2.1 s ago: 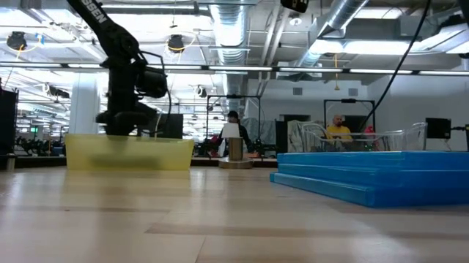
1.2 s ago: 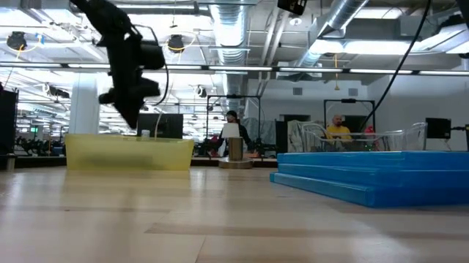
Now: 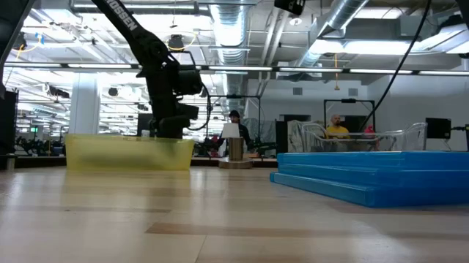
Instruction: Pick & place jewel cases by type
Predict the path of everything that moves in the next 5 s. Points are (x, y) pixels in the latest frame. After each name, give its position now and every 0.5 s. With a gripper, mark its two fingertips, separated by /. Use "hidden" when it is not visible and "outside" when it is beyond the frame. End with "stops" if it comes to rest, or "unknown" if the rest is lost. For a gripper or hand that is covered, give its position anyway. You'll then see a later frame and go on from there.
yellow translucent bin: (129, 153) (120, 152) (114, 152) (112, 152) stops
dark jewel case: (117, 161) (106, 161) (97, 161) (92, 161) stops
robot's left gripper: (172, 158)/(172, 158) (157, 171)/(157, 171) (136, 164)/(136, 164) (127, 161)/(127, 161) (138, 140)/(138, 140) (194, 58)/(194, 58) (203, 3)/(203, 3) (196, 34)/(196, 34) (205, 47)/(205, 47) (222, 90)/(229, 73) (225, 116)/(237, 89)
robot's right gripper: (277, 6)/(277, 6) (276, 7)/(276, 7) (271, 6)/(271, 6) (268, 5)/(268, 5) (268, 5)/(268, 5) outside outside (384, 38)/(384, 38) (423, 84)/(423, 84) (444, 100)/(449, 109) (439, 128)/(447, 148)

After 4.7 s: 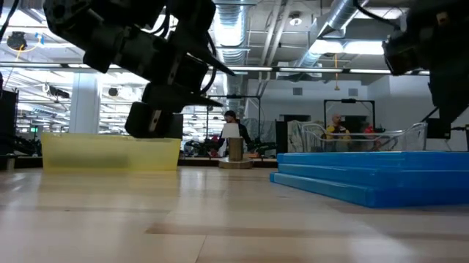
blue jewel case: (381, 160) (381, 160) (381, 160) (381, 160) (381, 160) (377, 160) (368, 160) (358, 159) (363, 160) (375, 162) (372, 174)
blue jewel case: (380, 174) (380, 174) (380, 174) (380, 174) (380, 174) (377, 174) (369, 174) (362, 175) (361, 175) (362, 176) (345, 175)
robot's left gripper: (221, 105)/(232, 78) (227, 117)/(239, 91) (226, 116)/(238, 89) (269, 138)/(284, 106) (258, 156)/(276, 127) (260, 180)/(279, 153) (261, 182)/(280, 155) (259, 184)/(278, 157) (266, 166)/(282, 140) (271, 160)/(286, 136) (286, 128)/(296, 100)
robot's right gripper: (442, 106)/(449, 121) (432, 137)/(441, 154) (410, 141)/(418, 154) (416, 148)/(423, 159) (424, 161)/(424, 161) (419, 175)/(419, 175) (392, 173)/(392, 173) (365, 165)/(365, 165) (355, 161)/(355, 161) (377, 157)/(377, 157) (334, 145)/(334, 145)

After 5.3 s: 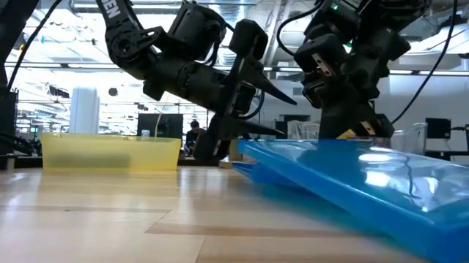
blue jewel case: (370, 181) (381, 186) (381, 186) (381, 186) (381, 186) (381, 186) (381, 186) (381, 186) (382, 186) (389, 179) (398, 166)
robot's left gripper: (283, 134)/(295, 105) (276, 118)/(285, 89) (218, 69)/(232, 34) (184, 70)/(206, 12) (232, 133)/(260, 75) (256, 201)/(298, 151) (258, 201)/(297, 160) (268, 193)/(303, 154) (283, 183)/(315, 146) (295, 170)/(322, 136) (310, 150)/(316, 142)
robot's right gripper: (323, 142)/(323, 142) (337, 148)/(337, 148) (395, 121)/(395, 121) outside outside outside outside outside outside outside outside

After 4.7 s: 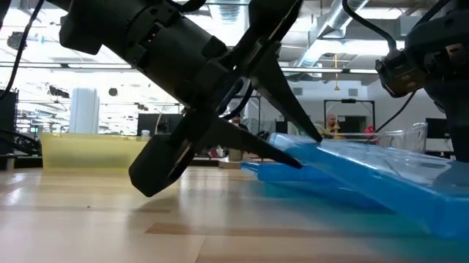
blue jewel case: (392, 174) (401, 160) (394, 155) (358, 136) (330, 92) (323, 65) (337, 50) (361, 65) (366, 97) (367, 118) (382, 128)
clear plastic bin: (364, 149) (364, 149) (364, 149) hidden (364, 149) (364, 149) (364, 149) (364, 149) (364, 149) (365, 149) (380, 148)
robot's left gripper: (300, 164)/(317, 142) (323, 135)/(330, 124) (332, 134)/(339, 125) (291, 86)/(295, 80) (285, 61)/(287, 57) (287, 45)/(288, 42) (302, 26)/(303, 24) (336, 54)/(337, 53) (337, 74)/(338, 74) (345, 90)/(346, 90) (351, 116)/(352, 116)
robot's right gripper: outside outside outside outside outside outside (462, 51)/(462, 51) (461, 52)/(461, 52) (456, 52)/(456, 52) (453, 52)/(453, 52) (445, 52)/(445, 52)

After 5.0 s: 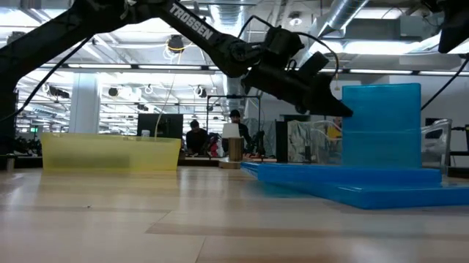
blue jewel case: (382, 128) (383, 128) (383, 131) (383, 143) (379, 149) stops
robot's left gripper: (351, 116)/(352, 116) (352, 116)/(354, 117) (351, 123)/(354, 123) (351, 124)/(357, 120) (346, 115)/(354, 107) (339, 84)/(345, 66) (317, 60)/(325, 36) (278, 30)/(291, 5) (231, 41)/(248, 20) (186, 44)/(200, 22) (176, 90)/(184, 64)
robot's right gripper: (445, 52)/(445, 52) (445, 52)/(445, 52) (444, 52)/(444, 52) (444, 52)/(444, 52) (441, 51)/(441, 51) (441, 51)/(441, 51) (437, 43)/(437, 43) (442, 30)/(442, 30) (444, 24)/(444, 24) (429, 30)/(429, 30) (368, 33)/(368, 33)

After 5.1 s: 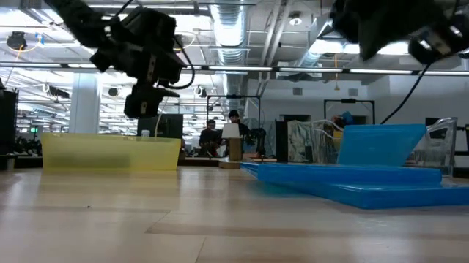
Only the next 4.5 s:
blue jewel case: (341, 174) (341, 174) (271, 171) (215, 169) (215, 169) (217, 167) (230, 158) (234, 165) (237, 168) (237, 169)
blue jewel case: (371, 191) (371, 191) (311, 186) (261, 183) (261, 183) (263, 184) (273, 184) stops
robot's left gripper: (178, 94)/(185, 67) (184, 101)/(184, 76) (186, 104)/(187, 81) (177, 114)/(177, 91) (169, 138)/(165, 117) (181, 157)/(173, 139) (192, 161)/(185, 145) (195, 157)/(190, 141) (186, 163)/(179, 149) (188, 167)/(181, 157)
robot's right gripper: (367, 56)/(367, 56) (365, 161)/(365, 161) (298, 178)/(298, 178) (249, 160)/(249, 160) (226, 120)/(226, 120) (260, 101)/(260, 101) (278, 134)/(278, 134) (271, 153)/(271, 153) (269, 152)/(269, 152) (257, 178)/(257, 178)

